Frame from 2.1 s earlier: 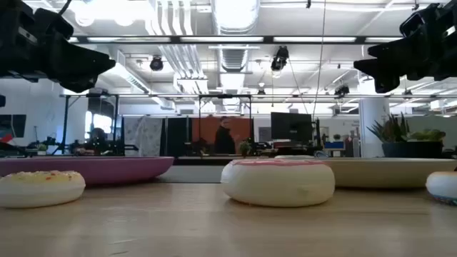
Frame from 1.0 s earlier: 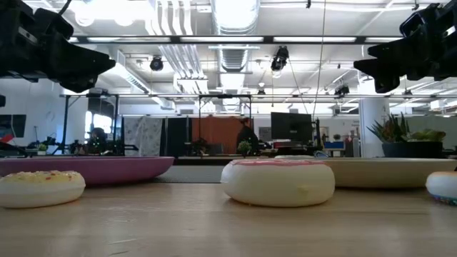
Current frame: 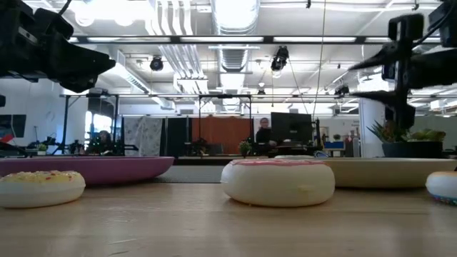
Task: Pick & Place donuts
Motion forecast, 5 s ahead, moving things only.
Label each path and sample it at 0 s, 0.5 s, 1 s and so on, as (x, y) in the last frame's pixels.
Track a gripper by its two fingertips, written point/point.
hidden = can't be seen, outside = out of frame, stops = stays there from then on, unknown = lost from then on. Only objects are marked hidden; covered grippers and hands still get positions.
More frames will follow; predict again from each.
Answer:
large white-iced donut: (295, 163) (295, 163) (295, 163) (296, 163) (292, 163) (292, 162) (291, 159) (286, 144) (319, 133) (322, 151) (323, 164)
robot's right gripper: (347, 76)/(348, 98) (314, 117)/(325, 128) (296, 154)/(308, 159) (299, 164)/(308, 167) (294, 164)/(302, 168) (289, 156)/(295, 159) (294, 162)/(300, 163) (290, 153)/(291, 153) (318, 125)/(318, 126) (321, 152)/(320, 153) (382, 110)/(371, 121)

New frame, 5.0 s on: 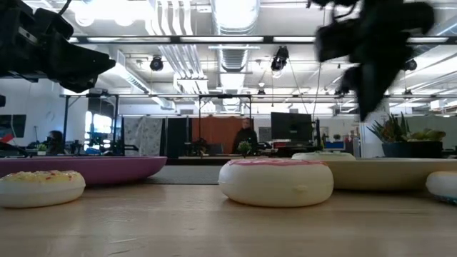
large chocolate-drizzled donut: hidden hidden hidden hidden hidden (401, 136) (402, 148) (402, 161) stops
robot's left gripper: (111, 69)/(108, 66) (111, 69)/(108, 66) (111, 69)/(108, 66) (111, 69)/(108, 66) (111, 69)/(108, 66) (111, 69)/(108, 66) (111, 69)/(108, 66) (115, 31)/(113, 25) (124, 88)/(126, 83) (108, 132)/(118, 129) (93, 120)/(91, 123)
robot's right gripper: (382, 110)/(371, 121) outside outside outside outside (406, 148)/(421, 156) (367, 111)/(380, 124) (323, 111)/(343, 122) (312, 111)/(331, 121) (311, 115)/(326, 123) (331, 110)/(342, 119)

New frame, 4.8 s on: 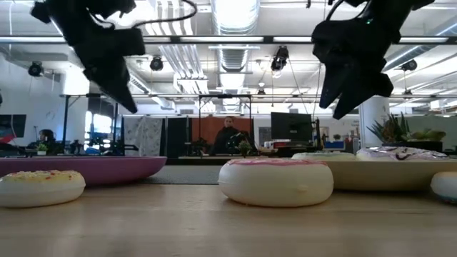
small pink-iced donut: hidden hidden hidden hidden (41, 111) (43, 137) hidden hidden hidden hidden hidden
large pink-iced donut: (276, 183) (276, 183) (276, 183) (276, 183) (276, 183) (276, 183) (276, 183) (276, 183) (276, 183) (270, 182) (267, 180)
robot's left gripper: (131, 108)/(129, 107) (67, 123)/(76, 123) (15, 140)/(13, 138) (1, 168)/outside (2, 149)/(2, 149) (44, 148)/(44, 148) (49, 134)/(45, 130) (54, 118)/(53, 110) (102, 91)/(97, 84) (115, 102)/(110, 96) (106, 103)/(100, 97)
robot's right gripper: (323, 109)/(335, 118) (330, 112)/(340, 119) (328, 112)/(338, 119) (328, 113)/(338, 119) (328, 113)/(338, 119) (331, 113)/(341, 120) (332, 107)/(338, 118) (315, 84)/(310, 100) (260, 102)/(251, 119) (271, 168)/(253, 172) (256, 166)/(253, 168)

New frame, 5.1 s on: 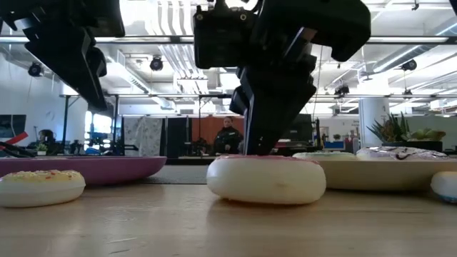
large white-iced donut: (323, 164) (323, 164) hidden hidden hidden hidden (314, 164) stops
large chocolate-drizzled donut: (402, 161) (402, 161) (403, 161) (404, 161) (404, 161) (400, 161) (380, 160) (376, 160) stops
large pink-iced donut: (266, 180) (326, 95) (328, 116) (330, 137) (331, 150) (325, 150) (294, 151) (288, 151) stops
small blue-iced donut: (456, 188) (456, 188) (456, 188) (456, 188) (456, 189) (425, 163) (267, 29) hidden (202, 0) (201, 0) (170, 44)
cream plate: (368, 174) (368, 174) (368, 174) (368, 174) (368, 174) (364, 174) (348, 172) stops
robot's left gripper: (103, 104)/(97, 98) (106, 103)/(101, 98) (107, 102)/(103, 96) (107, 102)/(104, 96) (107, 102)/(103, 96) (106, 102)/(101, 97) (142, 62)/(140, 59) outside outside outside (175, 29)/(175, 29)
robot's right gripper: (255, 165)/(254, 166) (313, 99)/(312, 100) (351, 135)/(341, 135) outside/(451, 83) outside outside (236, 3)/(236, 4) outside outside outside outside

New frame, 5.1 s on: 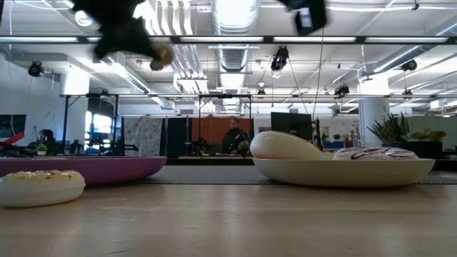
small blue-iced donut: (162, 55) (109, 139) hidden hidden hidden hidden hidden hidden hidden hidden hidden
small yellow sprinkled donut: (39, 189) (39, 189) (39, 189) (39, 189) (39, 189) (47, 189) (105, 105) (119, 117) (119, 157) hidden hidden
robot's left gripper: (158, 53)/(158, 53) (106, 135)/(104, 136) (90, 154)/(77, 160) (85, 80)/(56, 73) (52, 124)/outside (62, 187)/(19, 201) (112, 104)/(112, 104) (137, 145)/(137, 145) (131, 140)/(119, 144) (112, 130)/(112, 131) (114, 160)/(119, 160)
robot's right gripper: outside outside/(277, 19) outside/(278, 21) outside/(283, 29) (274, 23)/(289, 52) (274, 23)/(289, 52) (275, 23)/(290, 53) (275, 27)/(290, 56) (275, 28)/(290, 56) (270, 36)/(284, 62) (268, 39)/(283, 64)

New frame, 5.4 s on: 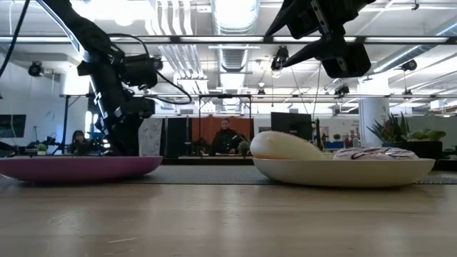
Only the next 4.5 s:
small red-iced donut: hidden hidden hidden (167, 37) (160, 32) (151, 27) (151, 25) (152, 24) (124, 78) (114, 143)
robot's left gripper: (129, 156)/(133, 154) (132, 166)/(137, 165) (142, 150)/(143, 150) (165, 47)/(165, 47) (154, 47)/(154, 47) (148, 38)/(148, 38) (154, 41)/(154, 41) (146, 74)/(150, 62) (112, 64)/(117, 58) (97, 68)/(101, 66)
robot's right gripper: (268, 39)/(283, 65) (268, 43)/(283, 68) (248, 22)/(257, 48) outside (167, 16)/(166, 11) (156, 25)/(156, 20) (154, 22)/(154, 22) (155, 20)/(155, 20) (133, 72)/(133, 72) (120, 151)/(125, 154)

